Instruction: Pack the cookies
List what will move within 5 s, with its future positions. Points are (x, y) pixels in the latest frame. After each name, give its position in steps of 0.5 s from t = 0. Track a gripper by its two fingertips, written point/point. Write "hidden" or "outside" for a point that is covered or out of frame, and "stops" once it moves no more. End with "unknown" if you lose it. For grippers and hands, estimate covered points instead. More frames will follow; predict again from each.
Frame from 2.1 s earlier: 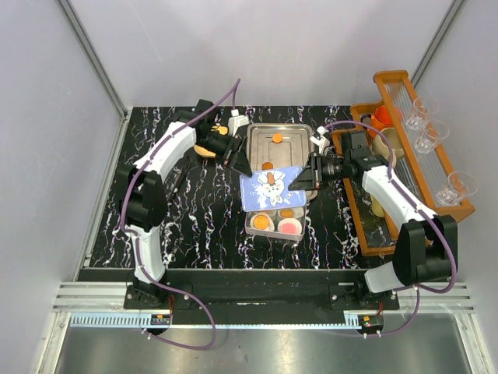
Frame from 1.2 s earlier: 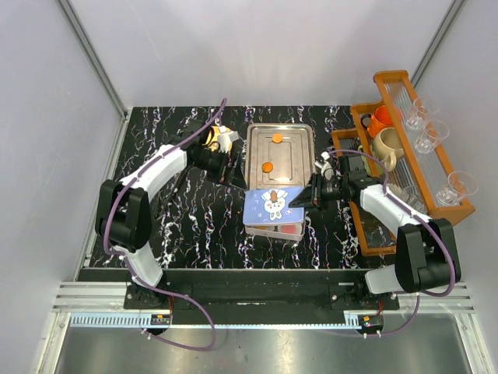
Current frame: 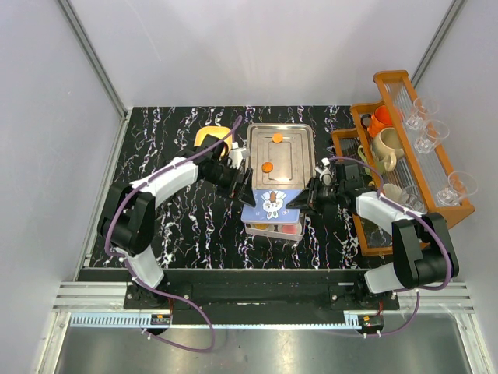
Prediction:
blue tin lid with rabbit picture: (272, 206) (272, 212) (272, 212) (272, 212) (272, 212) (273, 213) (274, 213) (278, 216) stops
robot's left gripper: (240, 201)/(255, 205) (240, 201)/(256, 205) (242, 205)/(258, 210) (241, 207)/(257, 211) (243, 210)/(259, 214) (248, 212)/(263, 217) (249, 213)/(264, 218) (251, 211)/(266, 216) stops
robot's right gripper: (288, 207)/(289, 209) (288, 213)/(289, 214) (288, 213)/(289, 214) (288, 213)/(290, 214) (289, 214)/(290, 215) (289, 214)/(291, 215) (290, 215)/(293, 217) (291, 218)/(295, 221) (293, 219)/(298, 223) (298, 219)/(305, 223) (303, 221)/(310, 225)

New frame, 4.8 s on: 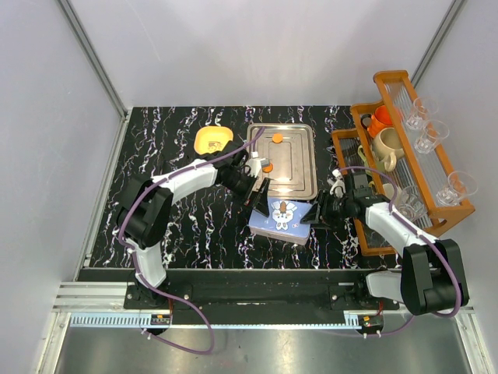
robot's right gripper: (302, 221)/(308, 225) (304, 221)/(311, 225) (308, 223)/(316, 227) (308, 223)/(316, 226) (306, 221)/(312, 224) (306, 221)/(311, 224) (307, 222)/(310, 224) (307, 221)/(311, 224) (306, 213)/(311, 216) (305, 209)/(310, 212) (308, 206)/(316, 209)

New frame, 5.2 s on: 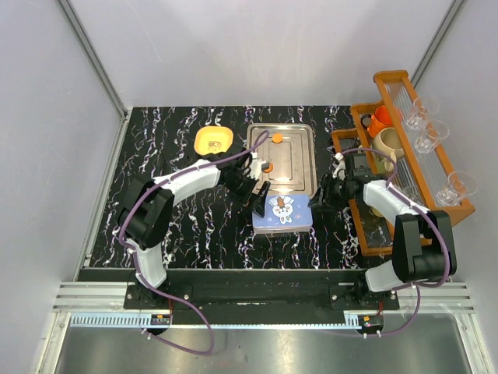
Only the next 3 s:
robot's left gripper: (246, 208)/(264, 216) (241, 200)/(259, 210) (227, 181)/(248, 190) (203, 161)/(226, 167) (190, 138)/(215, 143) (179, 125)/(205, 127) (175, 117)/(202, 119)
robot's right gripper: (309, 205)/(318, 208) (309, 198)/(324, 201) (311, 192)/(334, 190) (314, 172)/(338, 167) (316, 153)/(341, 148) (317, 142)/(343, 137) (321, 132)/(348, 127)

